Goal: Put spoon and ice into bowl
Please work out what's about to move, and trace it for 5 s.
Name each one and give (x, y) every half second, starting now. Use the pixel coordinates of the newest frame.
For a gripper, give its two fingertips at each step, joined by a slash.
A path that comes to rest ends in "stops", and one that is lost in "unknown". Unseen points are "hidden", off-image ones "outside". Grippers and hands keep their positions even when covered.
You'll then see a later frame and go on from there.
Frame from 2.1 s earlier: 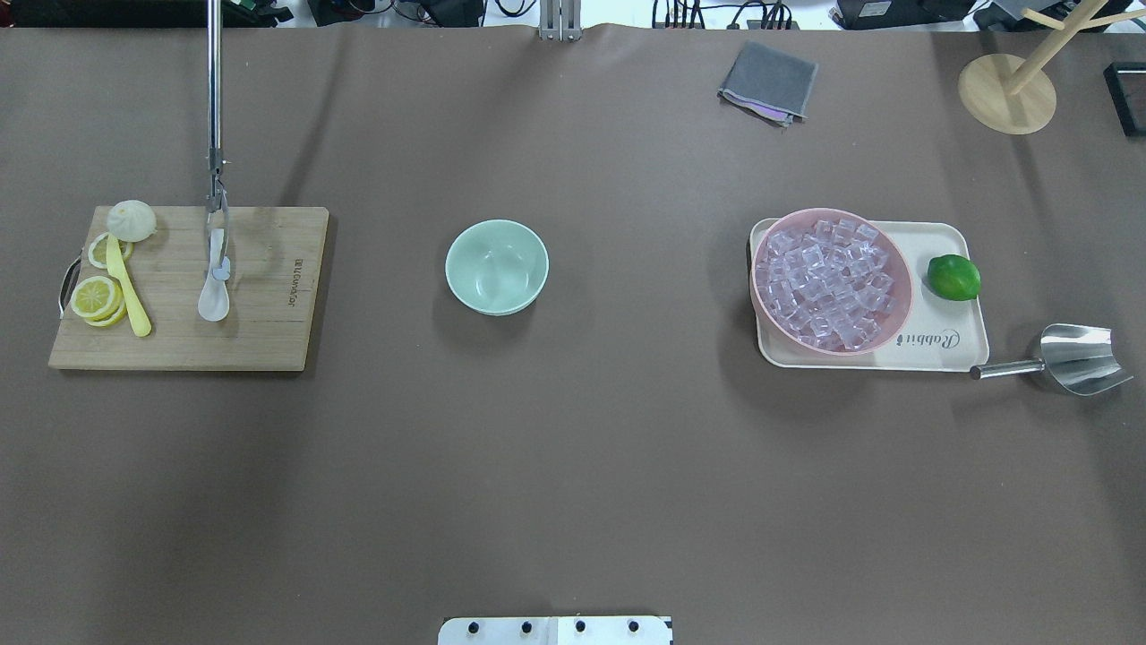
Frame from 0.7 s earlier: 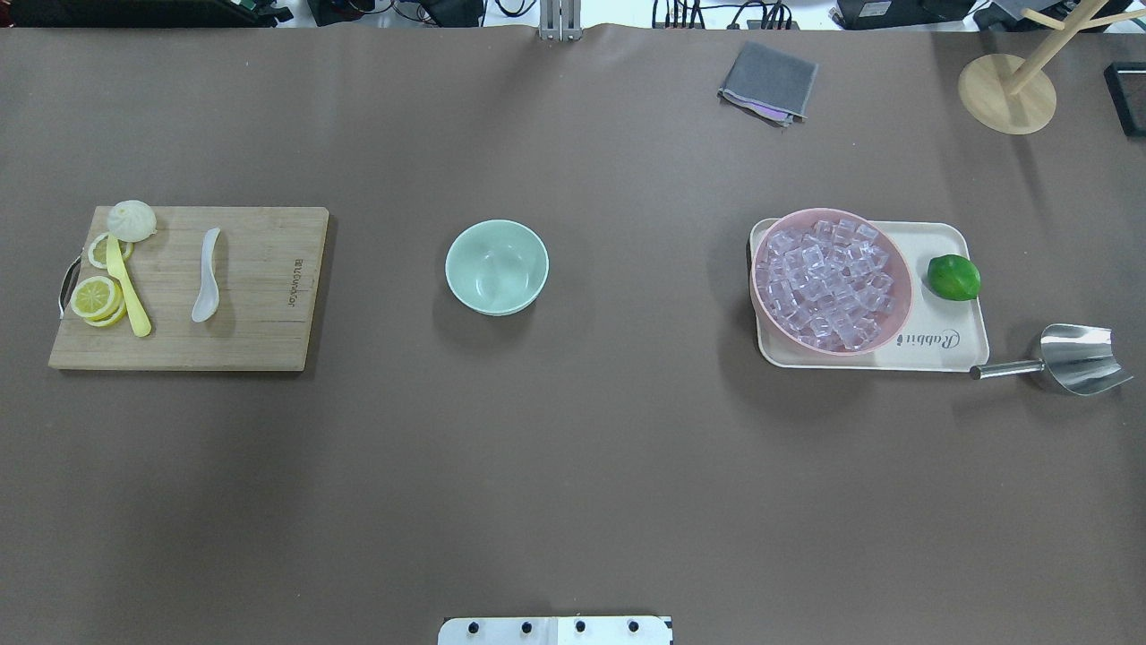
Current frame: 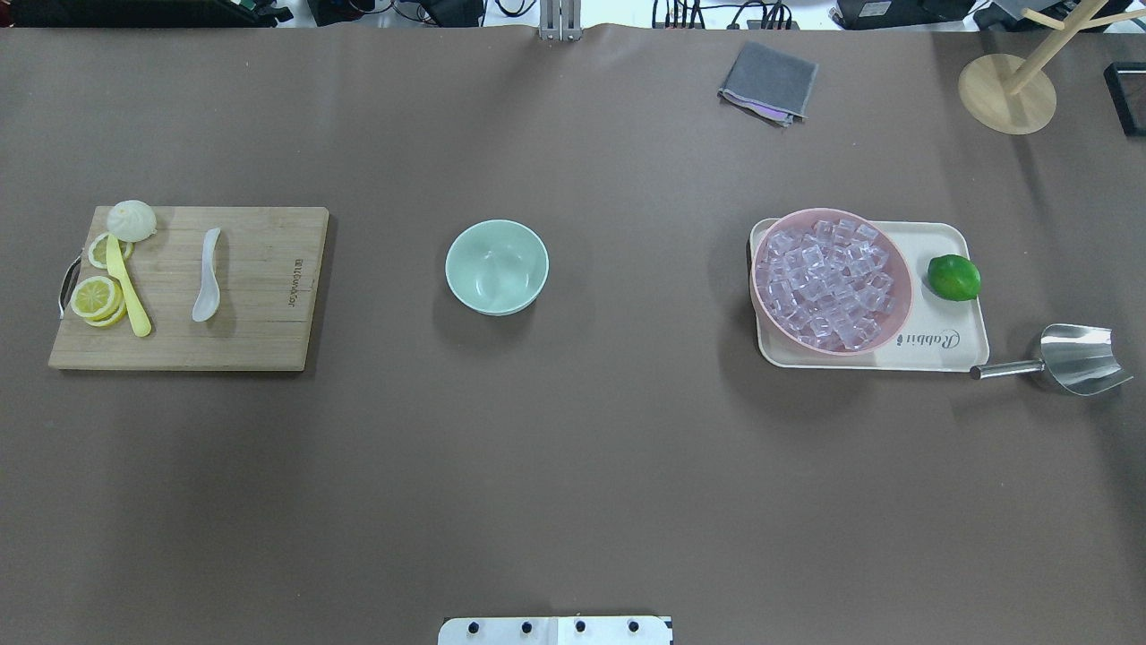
clear ice cube: (781, 265) (781, 265) (781, 265) (781, 265) (781, 265) (781, 265) (781, 265) (781, 265) (776, 250) (733, 218) (632, 215)
robot's right gripper: outside outside (985, 138)/(1053, 133) (843, 182)/(916, 178) (799, 229)/(862, 222) (792, 248)/(849, 240) (790, 256)/(838, 248) (800, 256)/(825, 251) (797, 244)/(815, 241) (735, 208)/(753, 206) (625, 214)/(643, 212)

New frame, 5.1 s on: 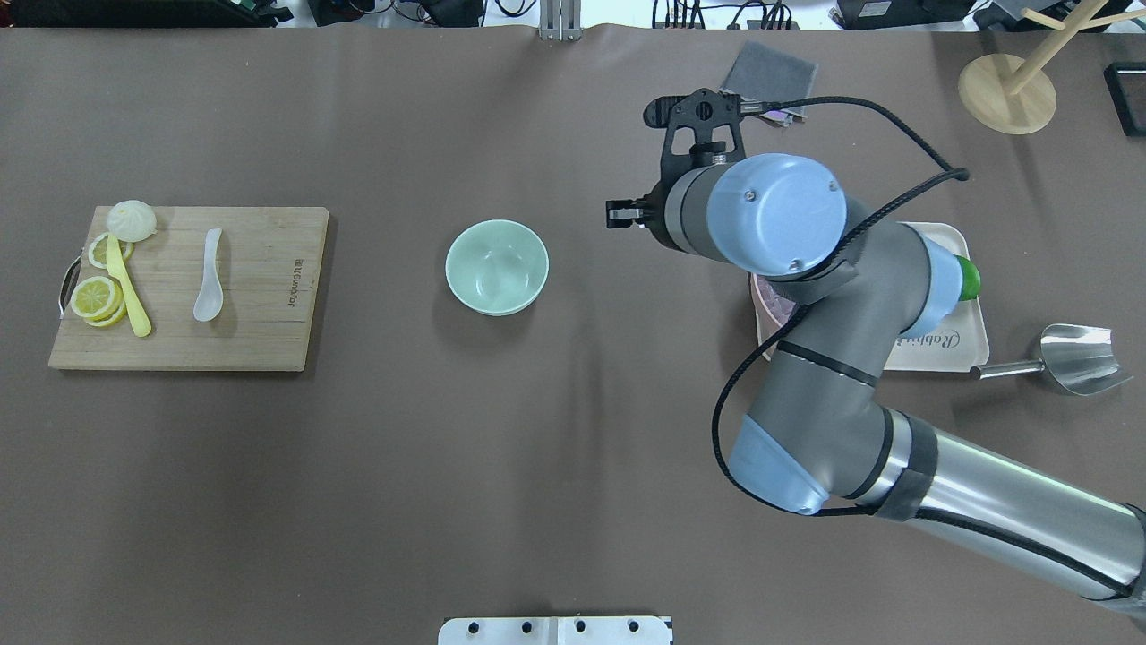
clear ice cube: (612, 215) (500, 251) hidden hidden hidden (491, 276) stops
robot's left gripper: outside outside outside outside outside outside (43, 237)/(110, 235) (119, 234)/(184, 233) (152, 230)/(211, 230) (172, 239)/(223, 239) (186, 253)/(233, 253)
robot's right gripper: (606, 219)/(624, 218) (536, 249)/(553, 248) (515, 287)/(532, 286) (508, 287)/(530, 286) (503, 231)/(570, 233) (584, 185)/(654, 191) (716, 174)/(791, 173) (869, 176)/(946, 166) (1050, 180)/(1125, 161) outside outside

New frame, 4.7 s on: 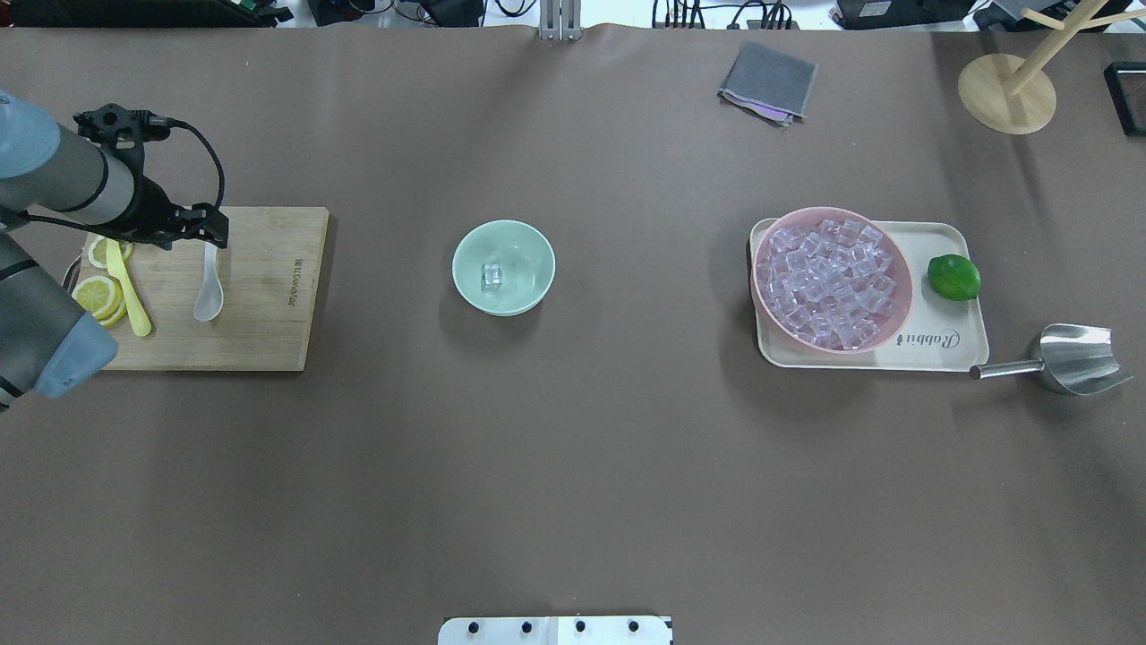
white ceramic spoon: (209, 279) (211, 279) (212, 279) (216, 276) (268, 250) (371, 247) (456, 265) (492, 274) stops
robot's left gripper: (178, 245)/(228, 244) (192, 254)/(235, 253) (215, 251)/(235, 251) (221, 251)/(232, 250) (260, 220)/(271, 218) (368, 213)/(378, 208) (451, 229)/(461, 224) (453, 241)/(481, 225) (418, 235)/(475, 215) (246, 195)/(310, 194) (13, 140)/(82, 161)

